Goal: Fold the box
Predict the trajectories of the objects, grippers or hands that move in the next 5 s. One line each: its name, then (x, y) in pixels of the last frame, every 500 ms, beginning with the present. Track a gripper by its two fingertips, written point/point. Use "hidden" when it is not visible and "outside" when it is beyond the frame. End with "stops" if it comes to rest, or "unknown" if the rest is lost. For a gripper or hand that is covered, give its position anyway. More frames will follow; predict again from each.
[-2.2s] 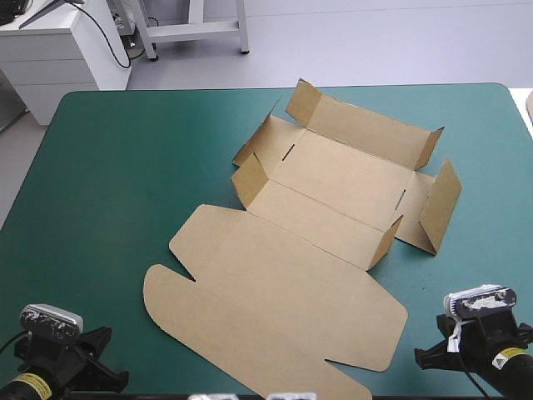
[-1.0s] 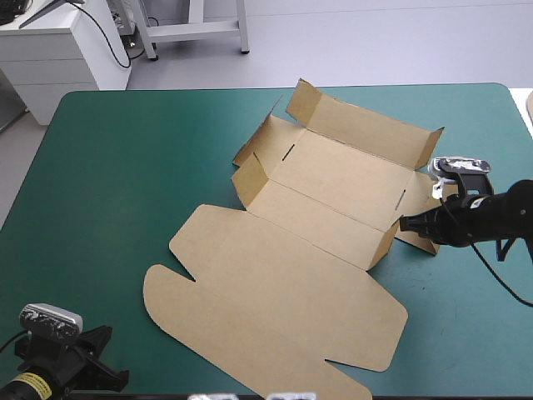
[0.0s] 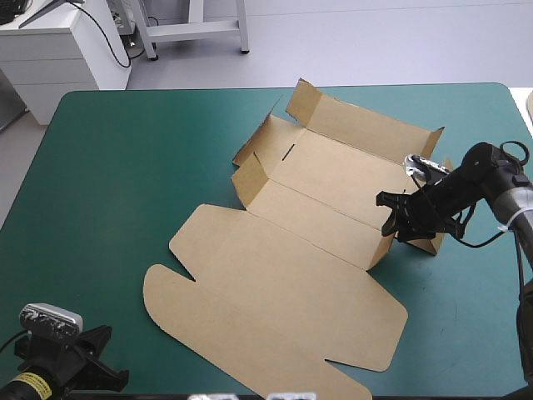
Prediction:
brown cardboard box: (301, 245) (298, 244) (309, 249) (332, 265) (299, 270) (281, 278) (277, 286) (278, 291) stops
left gripper: (107, 328)/(111, 331) (98, 325)/(103, 328) (97, 325)/(102, 328) (97, 327)/(102, 329) (97, 330)/(102, 333) (97, 330)/(102, 333) (97, 330)/(102, 333) (97, 330)/(102, 333) (97, 330)/(102, 333) (97, 330)/(102, 333) (104, 301)/(108, 304)
right gripper: (384, 234)/(403, 241) (381, 245)/(386, 246) (381, 219)/(385, 219) (367, 194)/(369, 192) (322, 187)/(323, 184) (289, 192)/(289, 188) (280, 200)/(280, 191) (283, 196)/(287, 174) (334, 170)/(349, 147) (404, 189)/(424, 172) (441, 235)/(466, 221)

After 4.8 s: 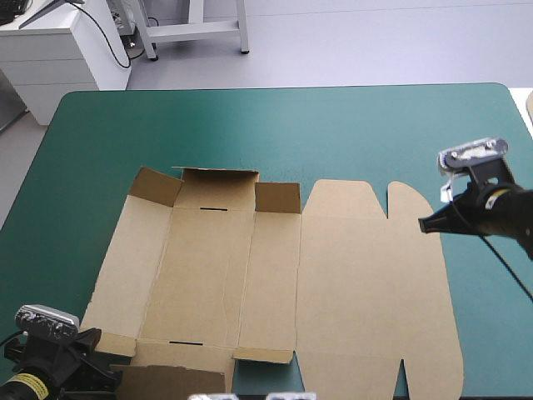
brown cardboard box: (278, 292) (278, 292) (278, 292) (278, 292) (278, 292) (279, 292) (276, 292) (283, 280) (294, 263) (311, 257) (320, 261)
left gripper: (97, 330)/(102, 333) (112, 261)/(116, 264) (97, 231)/(99, 235) (90, 247)/(89, 264) (111, 283)/(104, 286) (136, 289)/(130, 292) (131, 286)/(129, 289) (142, 252)/(140, 254) (161, 204)/(158, 203) (199, 165)/(197, 162) (254, 150)/(253, 146)
right gripper: (444, 220)/(465, 205) (436, 255)/(468, 243) (437, 256)/(468, 243) stops

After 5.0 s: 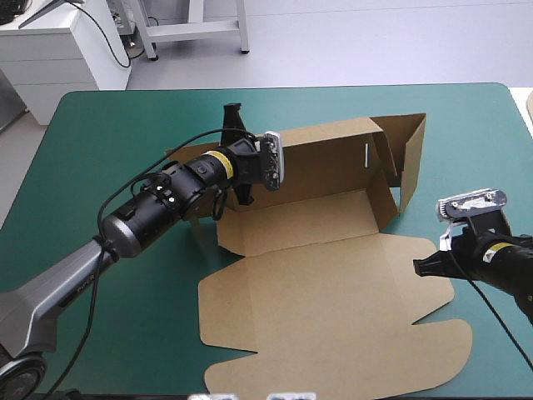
left gripper: (252, 150)/(252, 146) (292, 154)/(292, 150) (294, 148)/(293, 145) (293, 150)/(292, 146) (290, 151)/(289, 148) stops
right gripper: (438, 260)/(468, 244) (437, 253)/(467, 240) (427, 209)/(456, 200) (425, 131)/(450, 129) (418, 135)/(439, 137) (419, 149)/(437, 153) (410, 173)/(423, 174) (401, 198)/(409, 196) (398, 194)/(407, 194) (398, 198)/(411, 195) (394, 204)/(409, 196)

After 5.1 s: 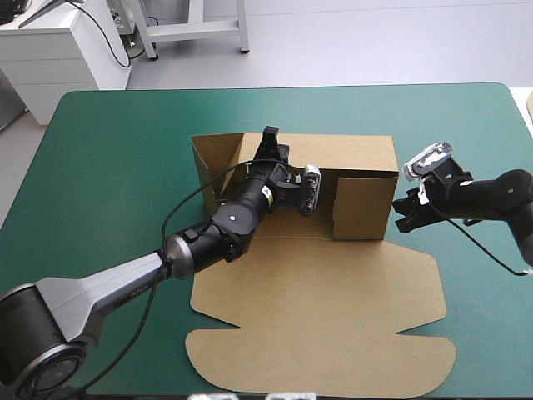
brown cardboard box: (313, 264) (313, 264) (319, 259) (321, 255) (316, 258) (323, 263) (323, 270) (318, 277) (320, 275) (321, 270) (316, 267)
left gripper: (286, 150)/(286, 147) (287, 150)/(286, 147) (287, 149)/(286, 146) (285, 146)/(283, 152) (305, 152)/(299, 171) (318, 158)/(310, 183) (215, 125)/(223, 147) (114, 142)/(130, 157) (101, 183)/(103, 192) (104, 191)/(105, 196) (105, 192)/(106, 196)
right gripper: (394, 205)/(409, 196) (386, 204)/(406, 193) (382, 185)/(402, 181) (382, 175)/(396, 175) (372, 174)/(379, 174) (374, 176)/(381, 175) (382, 183)/(389, 183) (389, 190)/(395, 190) (377, 178)/(383, 178) (364, 155)/(376, 156) (362, 153)/(379, 153)

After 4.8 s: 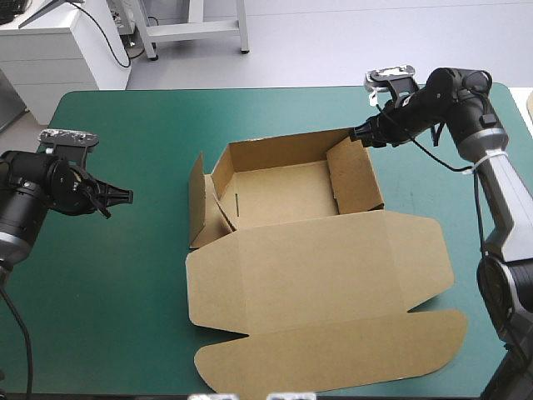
brown cardboard box: (316, 267) (316, 267) (317, 266) (325, 262) (322, 225) (308, 222) (297, 223) (285, 225) (272, 229) (256, 239) (241, 248)
left gripper: (104, 192)/(106, 196) (105, 192)/(107, 196) (106, 191)/(107, 195) (111, 177)/(111, 184) (146, 150)/(143, 165) (186, 141)/(186, 145) (185, 145)/(185, 149) (183, 148)/(183, 153) (179, 156)/(176, 161) (172, 169)/(160, 176) (165, 183)/(145, 190)
right gripper: (363, 145)/(381, 146) (361, 163)/(377, 162) (359, 178)/(373, 176) (367, 173)/(376, 170) (387, 138)/(395, 138) (372, 128)/(382, 127) (359, 127)/(368, 126) (346, 127)/(354, 126) (331, 131)/(339, 129) (314, 141)/(322, 139) (298, 151)/(305, 148)

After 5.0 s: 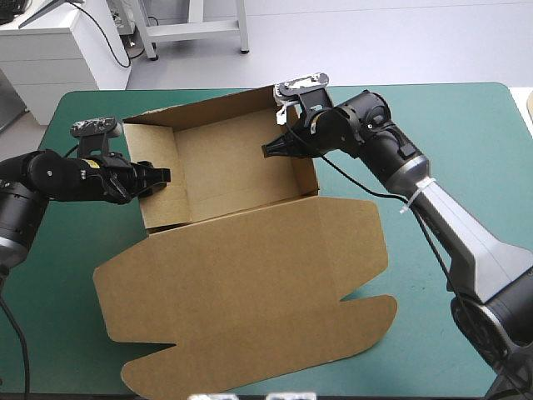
brown cardboard box: (241, 248) (257, 254) (273, 260) (267, 274) (265, 266) (267, 262) (267, 262) (269, 264) (275, 270) (307, 264) (387, 236)
left gripper: (165, 183)/(144, 191) (184, 180)/(168, 184) (202, 178)/(191, 178) (206, 195)/(193, 193) (214, 192)/(184, 188) (188, 166)/(159, 162) (143, 170)/(118, 165) (116, 234)/(98, 227) (116, 289)/(112, 288) (117, 325)/(122, 328) (117, 325)/(122, 328)
right gripper: (297, 151)/(305, 148) (316, 160)/(323, 159) (334, 169)/(341, 169) (324, 185)/(336, 184) (313, 178)/(341, 174) (318, 149)/(345, 145) (323, 153)/(350, 151) (324, 175)/(347, 172) (325, 181)/(338, 178) (326, 185)/(332, 182) outside

